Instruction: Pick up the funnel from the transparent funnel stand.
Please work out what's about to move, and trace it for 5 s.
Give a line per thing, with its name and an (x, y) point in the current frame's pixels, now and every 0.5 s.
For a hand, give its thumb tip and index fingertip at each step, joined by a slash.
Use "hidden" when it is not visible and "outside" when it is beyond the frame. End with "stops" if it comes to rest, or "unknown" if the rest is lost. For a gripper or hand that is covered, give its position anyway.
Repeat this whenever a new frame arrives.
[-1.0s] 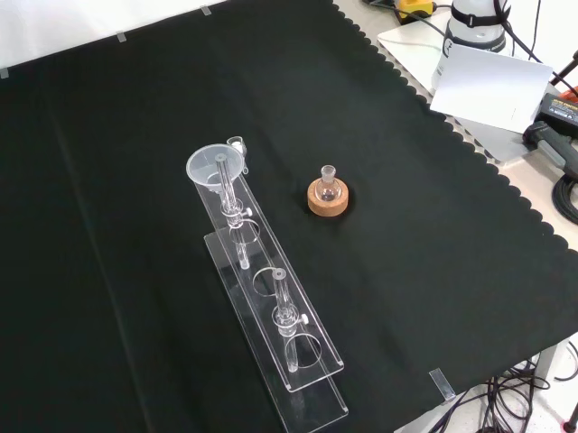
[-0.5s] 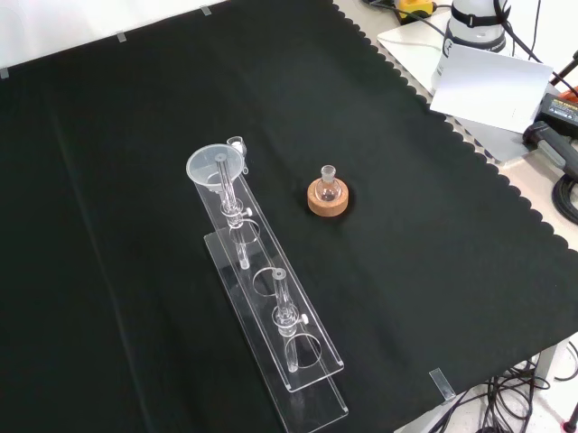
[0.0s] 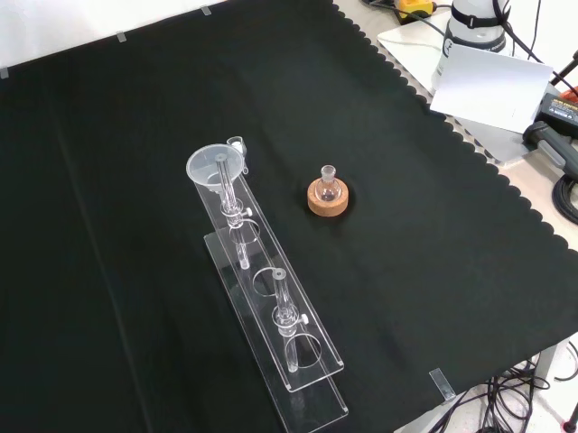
five-fingered robot hand: outside outside (324, 13)/(230, 0) (315, 25)/(218, 0) (303, 54)/(203, 39) (291, 84)/(188, 78) (279, 113)/(172, 116) (270, 135)/(166, 141) (268, 154)/(167, 167) (269, 164)/(171, 181) (266, 169)/(171, 189)

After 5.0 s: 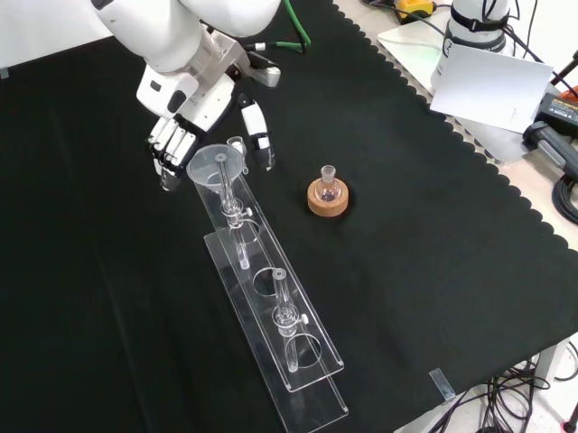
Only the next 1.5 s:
translucent plastic funnel: (216, 172) (217, 172) (217, 168) (213, 148)
five-fingered robot hand: (266, 169)/(171, 189) (256, 172)/(178, 194) (254, 167)/(182, 184) (251, 150)/(182, 163)

